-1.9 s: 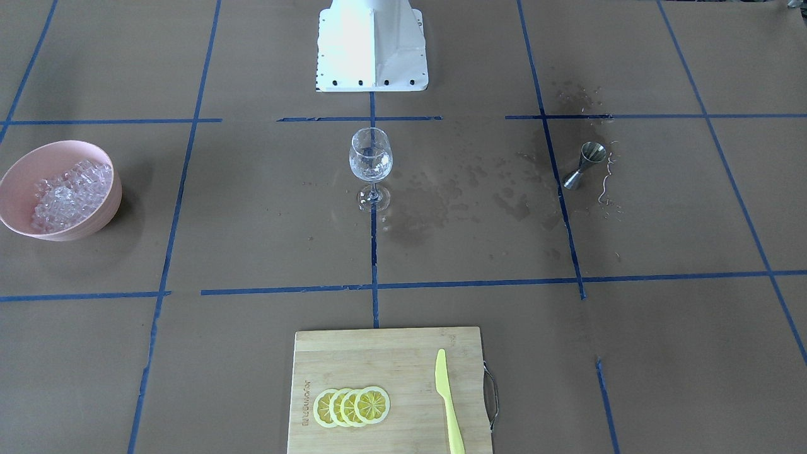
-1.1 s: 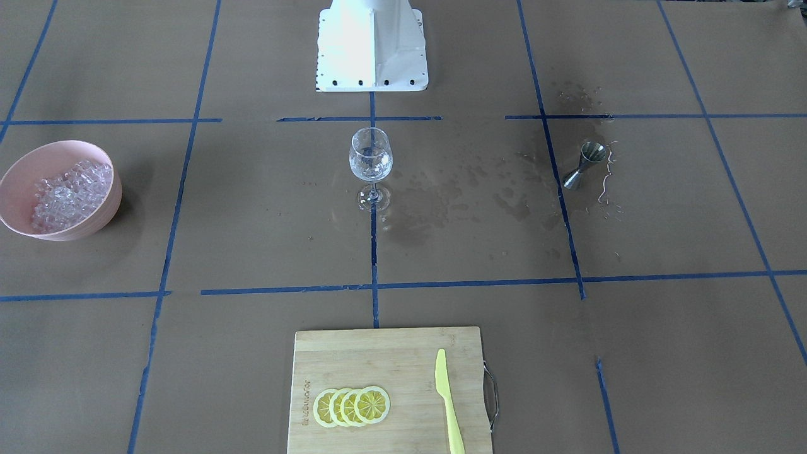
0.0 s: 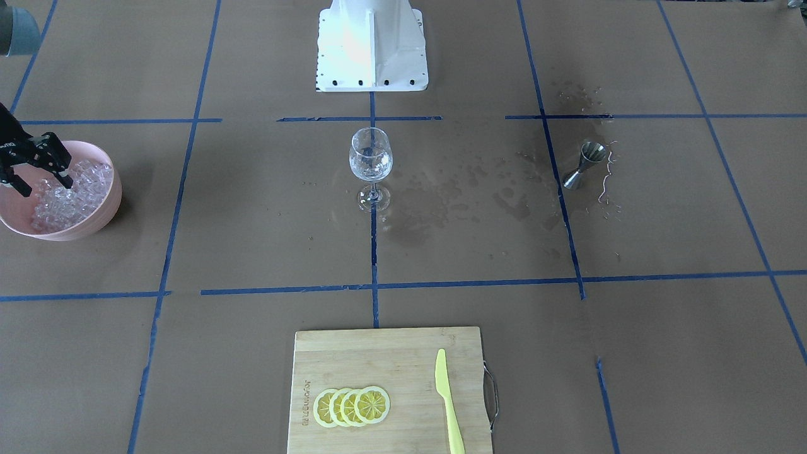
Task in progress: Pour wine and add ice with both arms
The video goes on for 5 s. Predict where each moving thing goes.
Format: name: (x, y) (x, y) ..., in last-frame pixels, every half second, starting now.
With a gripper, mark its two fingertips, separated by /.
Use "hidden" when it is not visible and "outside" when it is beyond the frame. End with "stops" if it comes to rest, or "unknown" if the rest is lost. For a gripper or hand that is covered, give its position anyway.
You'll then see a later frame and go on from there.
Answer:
clear ice cube: (68, 193) (68, 193) (68, 192) (67, 188) (66, 184) (65, 178) (62, 169) (68, 168) (77, 169) (155, 153) (234, 137)
robot's right gripper: (72, 187)/(31, 195) (82, 188)/(48, 195) (83, 191)/(55, 197) (79, 194)/(60, 198) (80, 189)/(66, 193) (76, 171)/(62, 176) (75, 166)/(60, 170) (74, 166)/(59, 171) (89, 170)/(74, 174) (149, 165)/(132, 169) (246, 138)/(229, 141)

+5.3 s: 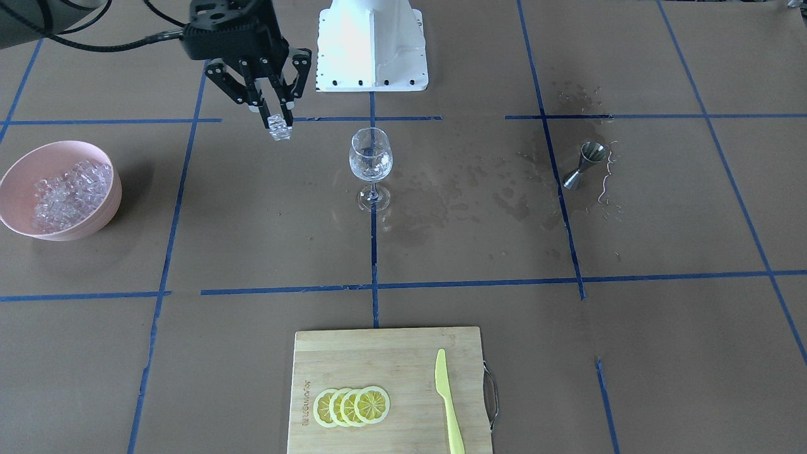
clear ice cube: (279, 127) (330, 125) (369, 125) (373, 128) (369, 129) (370, 140) (370, 152) (371, 161) stops
robot's right gripper: (290, 124)/(272, 126) (358, 124)/(341, 125) (383, 124)/(367, 125) (385, 128)/(369, 128) (383, 129)/(367, 129) (383, 129)/(366, 129) (391, 127)/(358, 128) (387, 118)/(345, 119) (324, 118)/(263, 122) (178, 146)/(107, 158) (5, 173)/outside

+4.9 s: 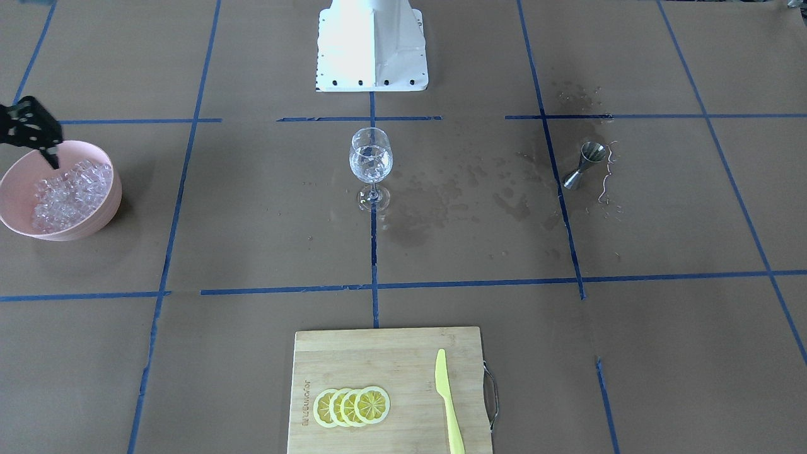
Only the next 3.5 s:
robot's right gripper: (54, 166)/outside outside outside outside outside outside stops

